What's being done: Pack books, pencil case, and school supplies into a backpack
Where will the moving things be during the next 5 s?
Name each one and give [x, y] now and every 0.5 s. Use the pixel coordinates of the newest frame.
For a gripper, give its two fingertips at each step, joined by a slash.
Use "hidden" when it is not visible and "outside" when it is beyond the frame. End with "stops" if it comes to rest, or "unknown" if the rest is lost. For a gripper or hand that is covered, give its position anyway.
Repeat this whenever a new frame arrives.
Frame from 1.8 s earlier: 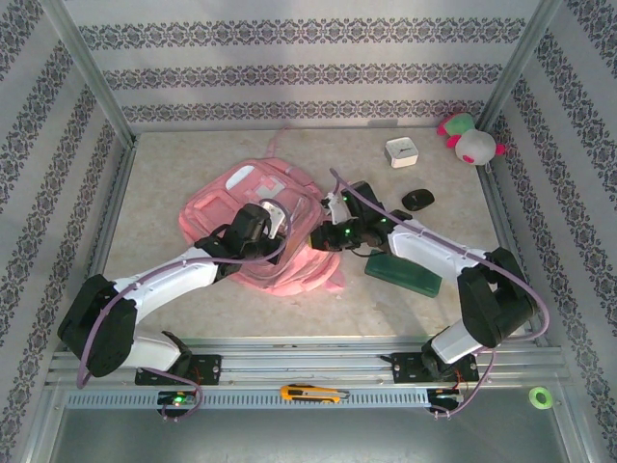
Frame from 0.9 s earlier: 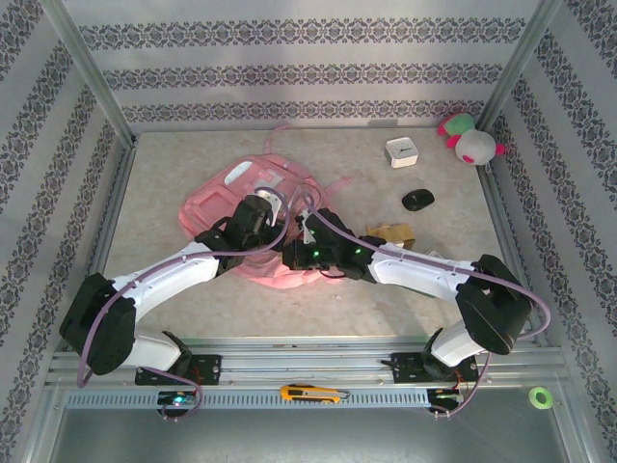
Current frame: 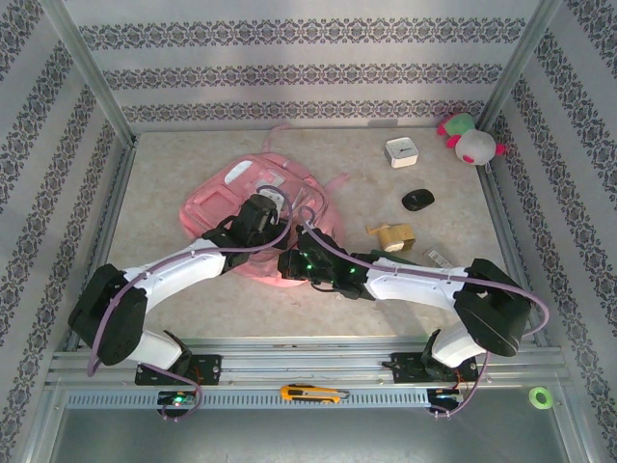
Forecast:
robot's left gripper: [290, 224]/[290, 224] [292, 222]/[292, 222] [292, 221]/[292, 221] [286, 215]/[286, 215] [285, 211]/[285, 211] [250, 224]/[264, 229] [267, 263]/[280, 266] [279, 258]/[281, 258] [267, 254]/[267, 254] [268, 259]/[279, 261] [280, 255]/[289, 257]
robot's right gripper: [277, 262]/[277, 262] [275, 262]/[275, 262] [271, 267]/[275, 268] [299, 226]/[310, 232] [292, 216]/[292, 216] [293, 214]/[293, 214] [287, 208]/[287, 208] [287, 206]/[287, 206] stops

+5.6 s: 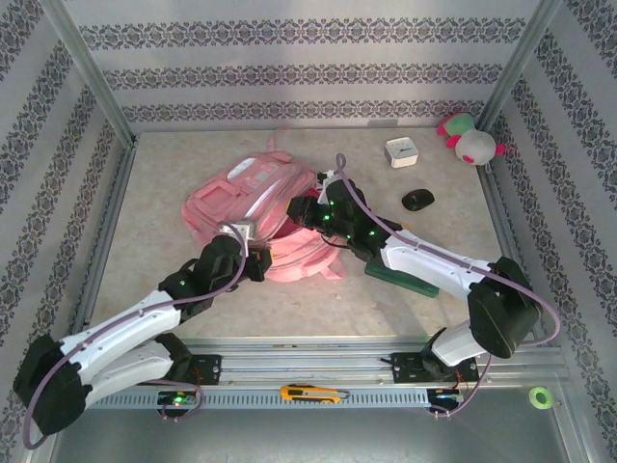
pink backpack: [263, 216] [268, 219] [277, 226] [281, 231] stops
dark green pencil case: [403, 273] [403, 273] [403, 273] [403, 273] [403, 273] [403, 273] [403, 273] [403, 273] [404, 271] [402, 265] [386, 244]
robot's left gripper: [272, 253]/[272, 253] [258, 255]/[258, 255] [228, 239]/[228, 239] [223, 211]/[241, 220] [256, 211]/[273, 237] [261, 204]/[262, 205] [264, 207]/[265, 208] stops
robot's right gripper: [287, 203]/[287, 203] [290, 202]/[290, 202] [286, 207]/[286, 207] [275, 206]/[275, 206] [266, 205]/[266, 205] [289, 203]/[305, 207] [384, 246]/[412, 229] [398, 280]/[414, 253] [396, 278]/[410, 250] [394, 275]/[401, 260] [375, 240]/[391, 227]

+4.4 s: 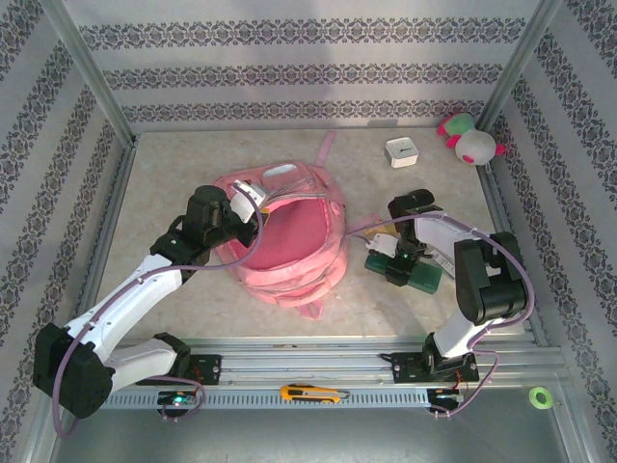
dark green pencil case: [403, 270] [396, 245] [344, 242] [311, 238] [283, 234] [275, 227] stops
robot's right gripper: [395, 277]/[403, 259] [385, 248]/[397, 232] [332, 235]/[347, 239] [289, 223]/[298, 235] [289, 214]/[300, 235] [279, 240]/[287, 250] [259, 225]/[262, 230] [272, 220]/[282, 231] [367, 219]/[393, 237] [384, 227]/[410, 246] [376, 198]/[403, 212]

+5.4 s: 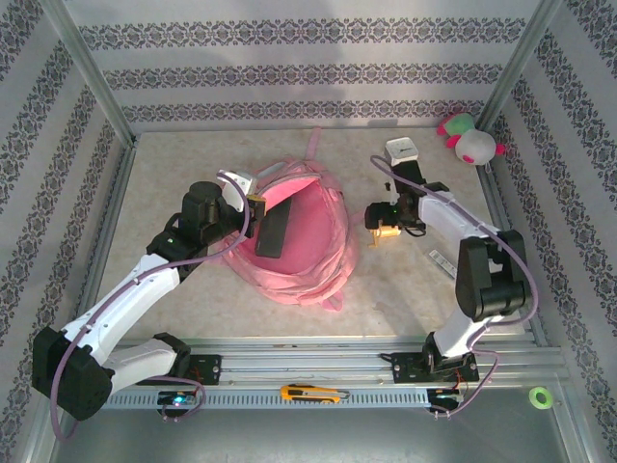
pink backpack: [288, 231] [288, 231] [288, 231] [288, 231] [288, 231] [287, 231] [286, 230] [284, 229] [281, 228] stops
yellow crank pencil sharpener: [386, 226] [386, 225] [382, 225] [373, 226] [346, 231] [306, 237] hidden hidden hidden hidden hidden
robot's left gripper: [265, 201]/[266, 201] [265, 200]/[266, 201] [265, 200]/[266, 201] [266, 201]/[267, 201] [266, 200]/[267, 201] [268, 200]/[269, 201] [264, 201]/[280, 210] [230, 213]/[252, 216] [231, 236]/[249, 234] [272, 251]/[288, 268] [287, 241]/[305, 268]
robot's right gripper: [373, 221]/[405, 222] [371, 221]/[401, 218] [374, 222]/[396, 220] [369, 218]/[392, 221] [326, 222]/[347, 227] [294, 226]/[318, 235] [310, 209]/[338, 213] [287, 240]/[305, 221] [287, 260]/[299, 242] [334, 266]/[354, 266] [328, 255]/[342, 260]

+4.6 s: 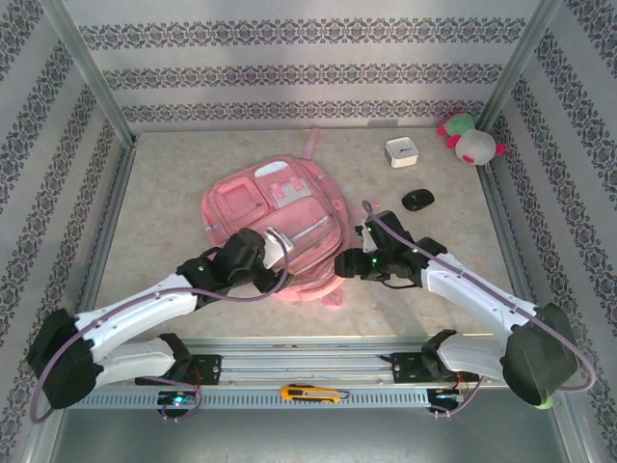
pink backpack: [278, 227] [277, 226] [277, 225] [276, 224] [276, 224] [277, 224] [277, 224] [276, 223] [277, 216] [281, 208] [281, 208]
robot's left gripper: [276, 251]/[293, 273] [290, 241]/[307, 268] [299, 250]/[305, 261] [293, 226]/[293, 226] [292, 222]/[292, 222] [286, 214]/[292, 219] [225, 206]/[246, 207] [213, 226]/[226, 216] [216, 225]/[230, 222] [236, 236]/[247, 234] [246, 241]/[253, 240]
robot's right gripper: [335, 267]/[354, 269] [328, 254]/[341, 259] [327, 250]/[338, 255] [311, 250]/[322, 257] [292, 237]/[298, 242] [291, 220]/[301, 229] [313, 224]/[332, 224] [298, 284]/[298, 263] [311, 261]/[310, 252] [323, 248]/[322, 239] [325, 247]/[324, 239]

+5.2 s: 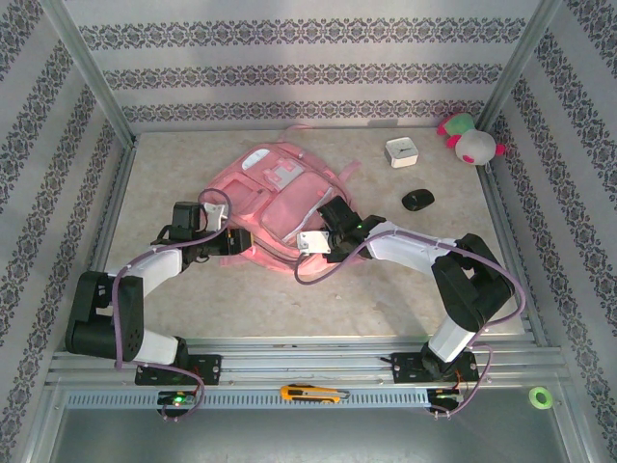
pink backpack: [281, 207] [281, 207] [281, 207] [280, 207] [277, 206] [271, 210] stops
robot's left gripper: [243, 238]/[254, 238] [249, 235]/[254, 235] [248, 236]/[255, 236] [239, 231]/[239, 231] [254, 244]/[254, 244] [292, 264]/[292, 264] [290, 233]/[301, 255] [287, 227]/[291, 258] [295, 233]/[296, 235] stops
robot's right gripper: [325, 246]/[324, 239] [324, 246]/[324, 239] [324, 246]/[324, 239] [326, 243]/[326, 237] [323, 242]/[324, 237] [324, 239]/[325, 234] [331, 237]/[339, 224] [318, 268]/[327, 257] [313, 265]/[322, 255] [304, 268]/[315, 263] [304, 255]/[318, 250]

